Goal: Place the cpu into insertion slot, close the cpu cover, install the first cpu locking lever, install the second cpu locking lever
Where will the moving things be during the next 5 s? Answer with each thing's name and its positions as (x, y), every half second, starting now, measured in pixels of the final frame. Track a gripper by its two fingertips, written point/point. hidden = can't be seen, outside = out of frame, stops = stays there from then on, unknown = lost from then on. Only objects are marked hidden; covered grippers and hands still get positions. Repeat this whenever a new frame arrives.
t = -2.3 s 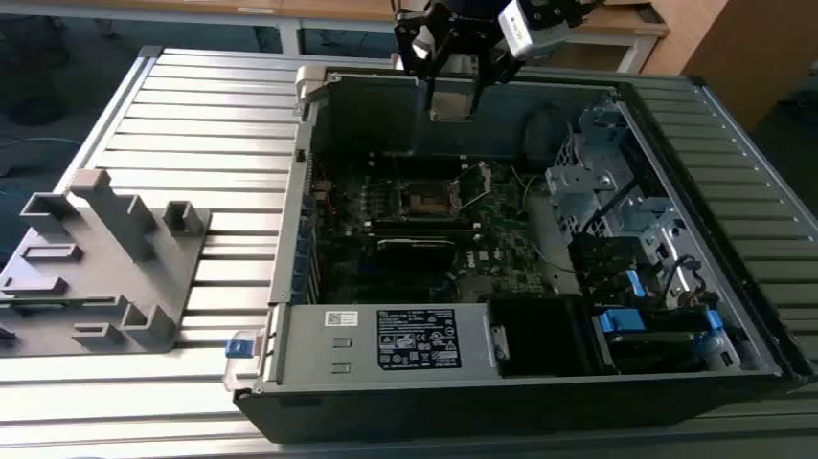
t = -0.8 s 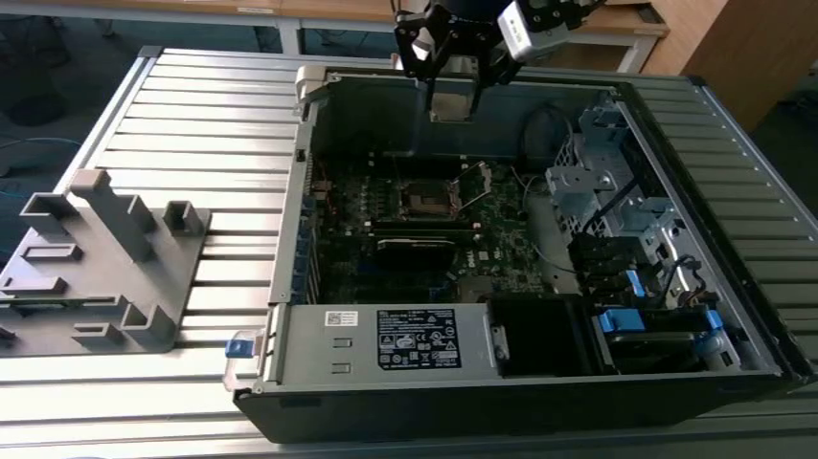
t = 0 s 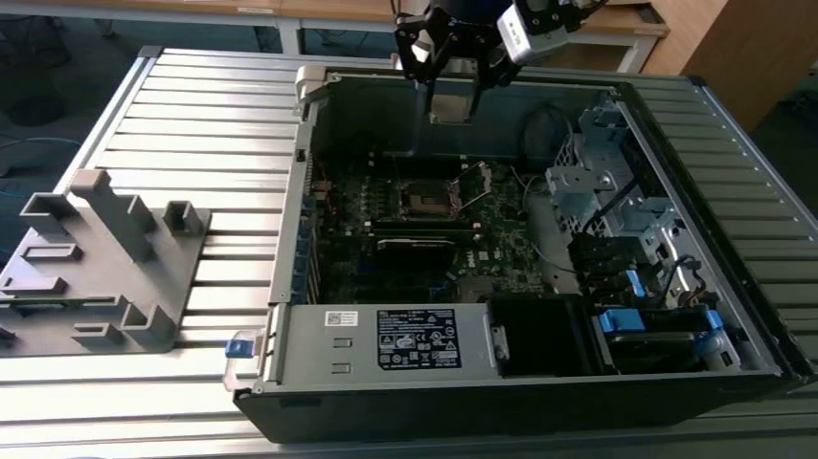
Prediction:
silver CPU chip: (450, 110) (449, 111) (449, 112) (449, 113) (448, 114) (447, 115) (447, 117) (446, 121) (444, 126) (443, 129) (441, 133)
gripper: (467, 112)/(429, 110) (467, 115)/(428, 113) (467, 116)/(428, 113) (466, 117)/(428, 114) (466, 118)/(428, 115) (466, 118)/(428, 115) (466, 119)/(428, 116) (465, 124)/(427, 121) (462, 129)/(424, 127) (458, 133)/(422, 131) (458, 136)/(421, 134)

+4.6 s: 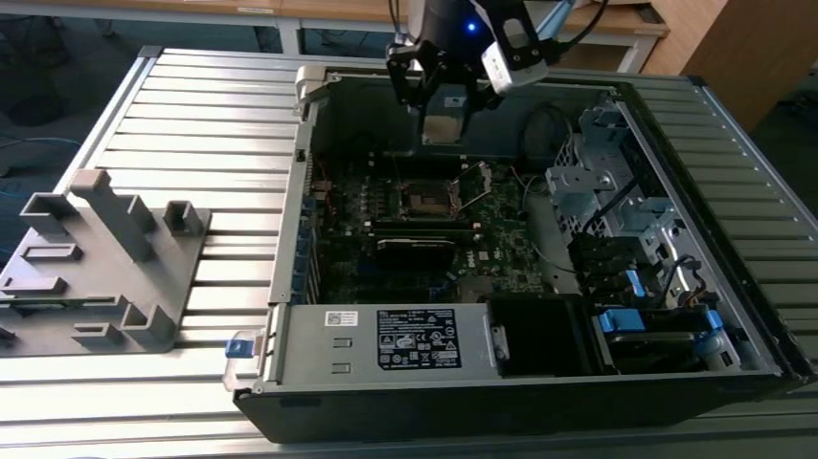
silver CPU chip: (442, 130) (441, 134) (440, 137) (440, 139) (439, 142) (438, 144) (438, 146) (438, 148) (438, 152) (436, 157) (436, 159)
gripper: (458, 133)/(421, 131) (457, 137)/(421, 135) (457, 140)/(420, 138) (456, 141)/(420, 139) (456, 143)/(420, 141) (455, 146)/(419, 144) (455, 146)/(419, 144) (455, 149)/(419, 147) (454, 154)/(418, 153) (452, 159)/(418, 157) (452, 161)/(417, 159)

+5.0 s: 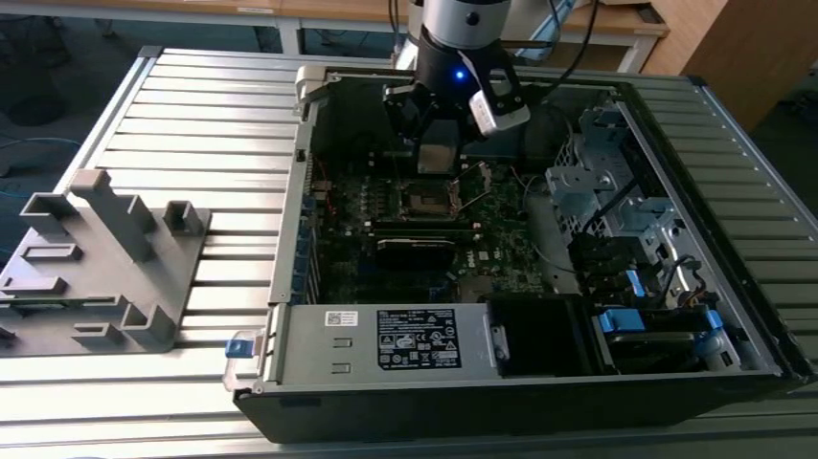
silver CPU chip: (436, 159) (434, 164) (433, 169) (432, 174) stops
gripper: (452, 161)/(417, 159) (450, 166)/(416, 164) (449, 171)/(415, 169) (447, 176)/(414, 174) stops

